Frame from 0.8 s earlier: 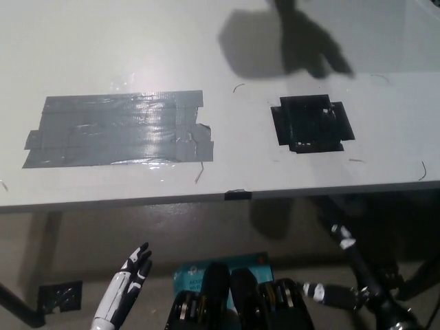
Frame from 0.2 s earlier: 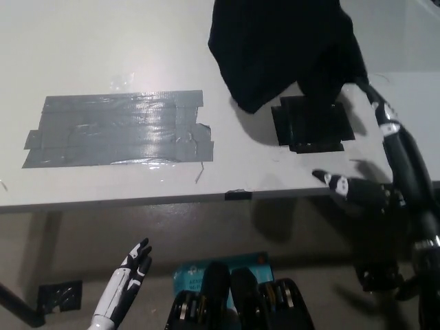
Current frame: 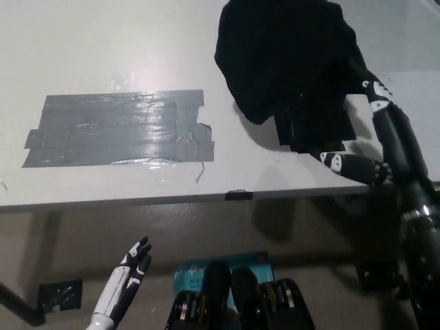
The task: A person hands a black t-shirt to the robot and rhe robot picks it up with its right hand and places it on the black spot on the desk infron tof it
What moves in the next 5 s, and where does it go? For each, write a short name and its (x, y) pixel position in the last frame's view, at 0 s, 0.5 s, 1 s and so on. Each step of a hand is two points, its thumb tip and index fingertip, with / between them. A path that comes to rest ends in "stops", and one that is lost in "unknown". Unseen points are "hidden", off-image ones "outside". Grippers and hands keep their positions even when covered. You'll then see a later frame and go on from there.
black t-shirt: (289, 54) (289, 65) (296, 69) (305, 59) (303, 42) (302, 35) (311, 19) (296, 98) (292, 111) (290, 118) (290, 118)
left robot hand: (149, 256)/(146, 237) (151, 247)/(148, 228) (152, 240)/(149, 221) (153, 238)/(149, 218) (154, 238)/(151, 219) (153, 239)/(151, 219) (153, 236)/(150, 217) (153, 234)/(151, 215) (154, 236)/(151, 217) stops
right robot hand: (310, 152)/(349, 60) (314, 128)/(352, 40) (325, 107)/(363, 18) (336, 83)/(366, 2) (332, 54)/(341, 0) (331, 49)/(346, 0) (349, 17)/(375, 0) (318, 86)/(320, 3) (310, 107)/(303, 49) (312, 123)/(302, 79) (356, 119)/(346, 76)

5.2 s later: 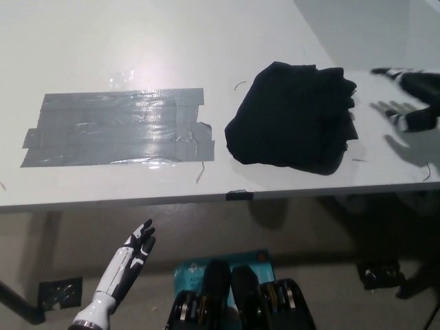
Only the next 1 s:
right robot hand: (386, 113)/(372, 71) (413, 129)/(412, 54) (359, 204)/(387, 129)

